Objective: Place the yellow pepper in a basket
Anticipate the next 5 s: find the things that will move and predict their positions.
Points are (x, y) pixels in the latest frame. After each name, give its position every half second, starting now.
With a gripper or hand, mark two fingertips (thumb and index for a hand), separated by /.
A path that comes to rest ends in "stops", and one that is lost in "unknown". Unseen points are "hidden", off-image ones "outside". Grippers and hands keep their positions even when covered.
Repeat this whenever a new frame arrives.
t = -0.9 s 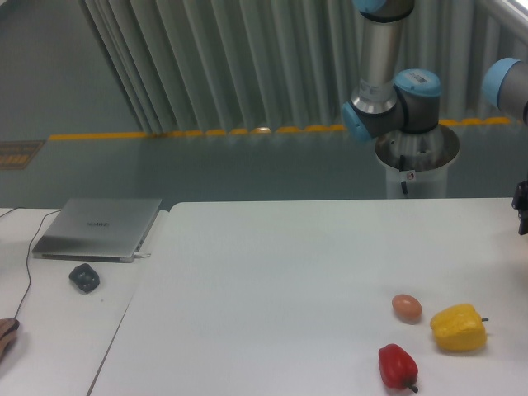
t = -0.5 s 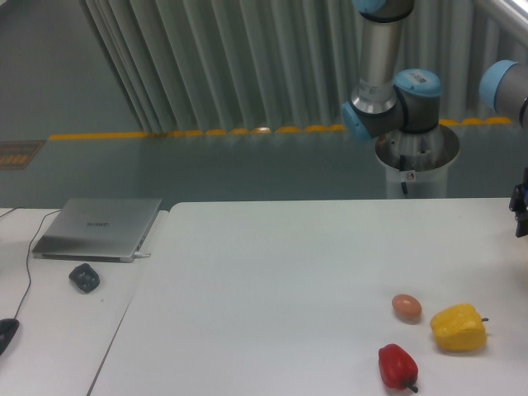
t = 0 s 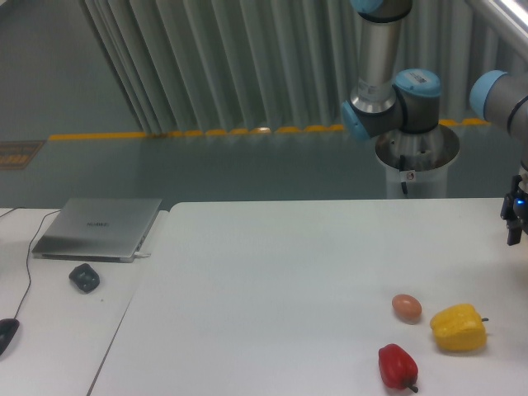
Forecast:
yellow bell pepper: (459, 328) (459, 328) (459, 328) (459, 328) (459, 328) (459, 328) (459, 328) (459, 328) (462, 326) (469, 318) (501, 288)
human hand: outside outside outside outside outside (0, 383)/(2, 369) (0, 348)/(7, 330) (0, 338)/(5, 321) (0, 344)/(4, 325) (0, 346)/(5, 328) (0, 347)/(7, 330)
gripper: outside/(516, 245) outside/(508, 251) outside/(499, 261) (499, 319)/(475, 286) (488, 323)/(467, 289) (481, 329)/(462, 294) (482, 334)/(461, 299) (481, 336)/(459, 301) (477, 329)/(467, 312) (482, 322)/(473, 306) (522, 289)/(511, 274)

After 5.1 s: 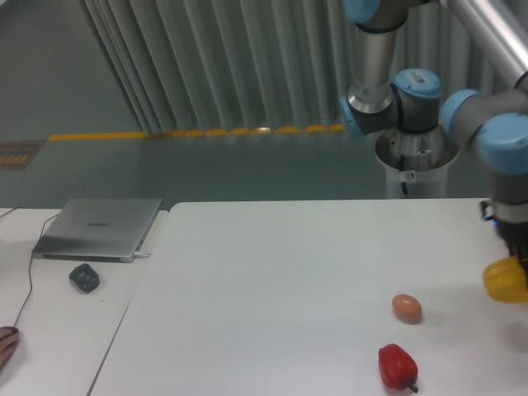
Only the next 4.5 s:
gripper: outside/(522, 265) outside outside outside outside outside outside outside outside outside

